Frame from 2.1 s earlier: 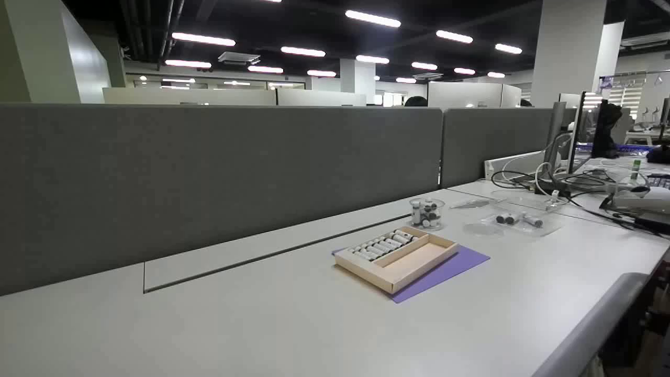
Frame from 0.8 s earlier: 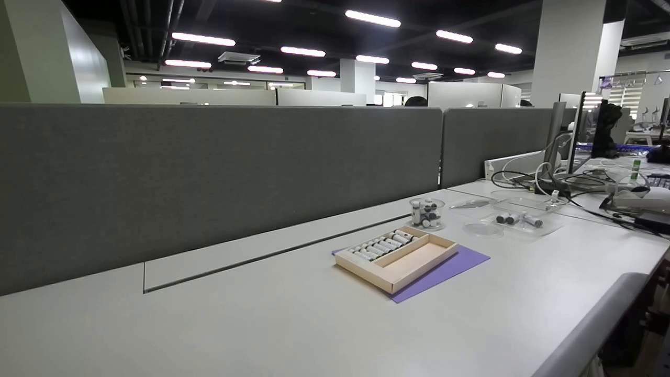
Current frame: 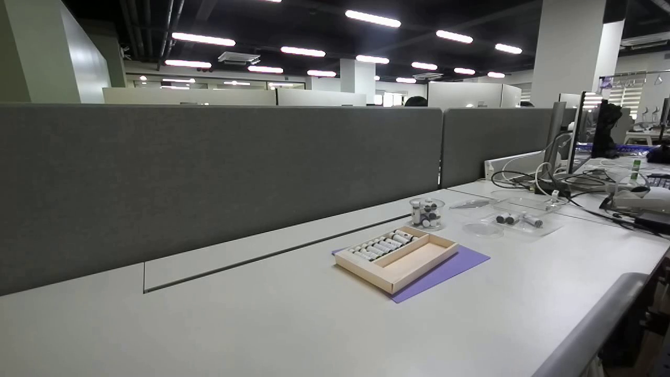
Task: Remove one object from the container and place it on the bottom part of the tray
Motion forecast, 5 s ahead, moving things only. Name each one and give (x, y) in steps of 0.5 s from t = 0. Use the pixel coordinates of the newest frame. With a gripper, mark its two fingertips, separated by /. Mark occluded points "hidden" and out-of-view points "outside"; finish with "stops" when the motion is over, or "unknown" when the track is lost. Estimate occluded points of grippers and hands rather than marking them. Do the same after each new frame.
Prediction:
gripper: (612, 20)/outside (570, 26)/(579, 6) (486, 65)/(485, 53) (460, 86)/(452, 77) (462, 82)/(455, 72) (469, 99)/(458, 95) (473, 121)/(461, 121) (476, 125)/(461, 123) (475, 125)/(460, 123) (459, 148)/(444, 149) (455, 178)/(441, 182)

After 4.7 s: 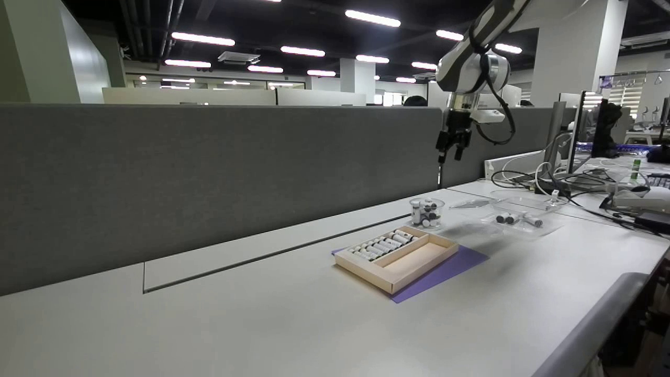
gripper: (457, 160)/(442, 163) (455, 182)/(440, 187) (446, 188)/(432, 193) (438, 194)/(425, 198) (437, 198)/(429, 199) (439, 203)/(434, 204) (436, 203)/(434, 204) (438, 201)/(426, 202) (437, 202)/(422, 203) (435, 203)/(422, 203) (432, 206)/(428, 206)

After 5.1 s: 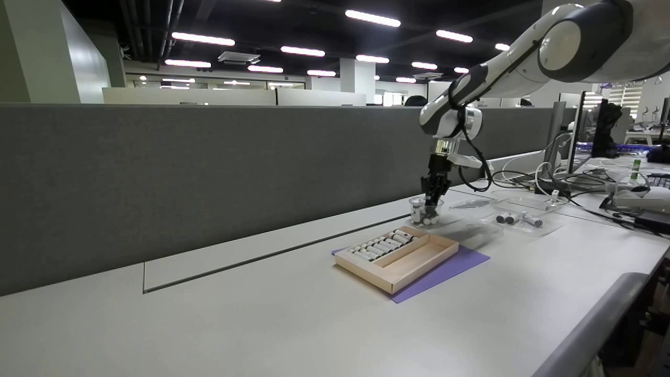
small white tube with dark cap: (427, 209) (424, 200) (409, 174) (404, 184) (404, 193) (405, 199) (402, 223) (401, 239) (404, 247) (406, 253) (406, 254)
gripper: (433, 206)/(429, 206) (433, 202)/(429, 202) (417, 176)/(414, 175) (410, 184)/(406, 182) (415, 195)/(412, 193) (416, 197)/(412, 196) (410, 229)/(406, 228) (410, 244)/(407, 244) (413, 250)/(410, 251) (420, 259)/(417, 261) (419, 259)/(417, 261)

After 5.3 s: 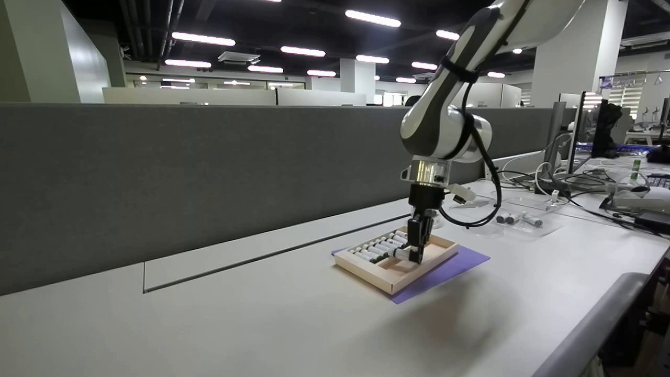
small white tube with dark cap: (405, 254) (406, 249) (407, 244) (408, 240) (411, 238) (414, 239) (415, 243) (413, 245) (412, 248) stops
gripper: (417, 259)/(415, 260) (423, 259)/(421, 260) (427, 259)/(425, 260) (421, 244)/(419, 244) (423, 238)/(420, 236) (425, 241)/(421, 239) (424, 244)/(419, 241) (423, 245)/(418, 243) (421, 248)/(416, 246) (419, 250)/(414, 248) (419, 252)/(414, 251)

